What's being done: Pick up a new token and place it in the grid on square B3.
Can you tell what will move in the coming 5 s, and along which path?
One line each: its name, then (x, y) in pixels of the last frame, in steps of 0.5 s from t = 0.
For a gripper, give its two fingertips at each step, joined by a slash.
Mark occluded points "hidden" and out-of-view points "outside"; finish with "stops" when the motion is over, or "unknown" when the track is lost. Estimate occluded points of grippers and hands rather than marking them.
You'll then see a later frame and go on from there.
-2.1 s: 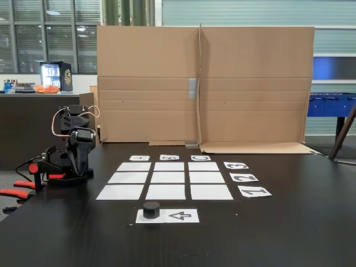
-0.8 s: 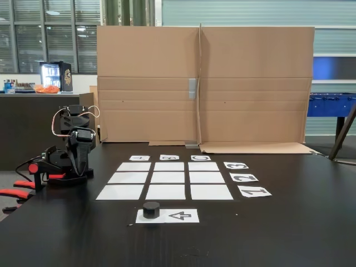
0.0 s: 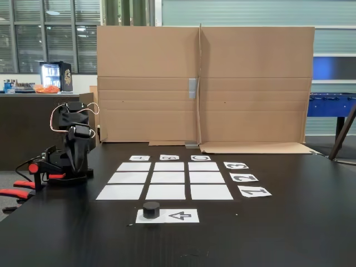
black cylindrical token: (151, 210) (151, 210) (151, 210) (151, 210) (151, 210) (151, 210) (151, 210) (151, 210) (148, 209) (140, 208) (132, 209)
black robot gripper: (75, 172)/(77, 172) (77, 155)/(80, 156) (85, 164)/(87, 164) (110, 177)/(113, 177) (130, 186)/(140, 186) (140, 190)/(164, 188) (133, 195)/(168, 191) (128, 202)/(162, 202) (134, 206)/(160, 207) (135, 209)/(148, 209) (135, 209)/(139, 209)

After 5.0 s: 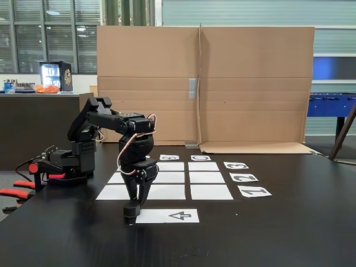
black cylindrical token: (132, 209) (132, 209) (132, 209) (132, 209) (132, 209) (132, 209) (132, 209) (131, 208) (130, 204) (135, 193) (150, 172)
black robot gripper: (135, 209)/(139, 209) (136, 194)/(139, 194) (136, 180)/(139, 180) (131, 170)/(133, 170) (117, 166)/(121, 166) (119, 181)/(132, 183) (121, 197)/(143, 200) (123, 206)/(147, 209) (124, 204)/(140, 206) (130, 195)/(142, 196) (144, 174)/(157, 174)

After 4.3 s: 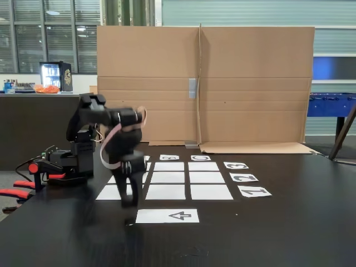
black cylindrical token: (130, 202) (144, 180) (159, 159) (165, 152) (165, 155) (165, 158) (163, 162) (162, 164) stops
black robot gripper: (125, 204)/(136, 204) (138, 182)/(151, 183) (152, 161)/(166, 161) (158, 155)/(172, 155) (158, 157)/(171, 157) (158, 160)/(171, 160) (157, 163)/(169, 164) (155, 166)/(174, 165) (156, 158)/(182, 151) (157, 147)/(186, 134) (157, 135)/(188, 118)

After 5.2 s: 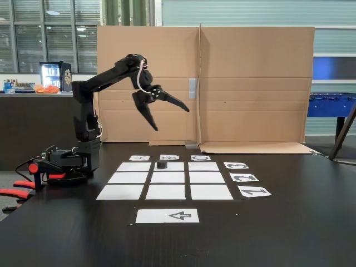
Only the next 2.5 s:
black robot gripper: (157, 131)/(189, 111) (132, 146)/(157, 132) (108, 161)/(126, 153) (88, 173)/(99, 170) (86, 174)/(88, 174) (85, 175)/(88, 175)

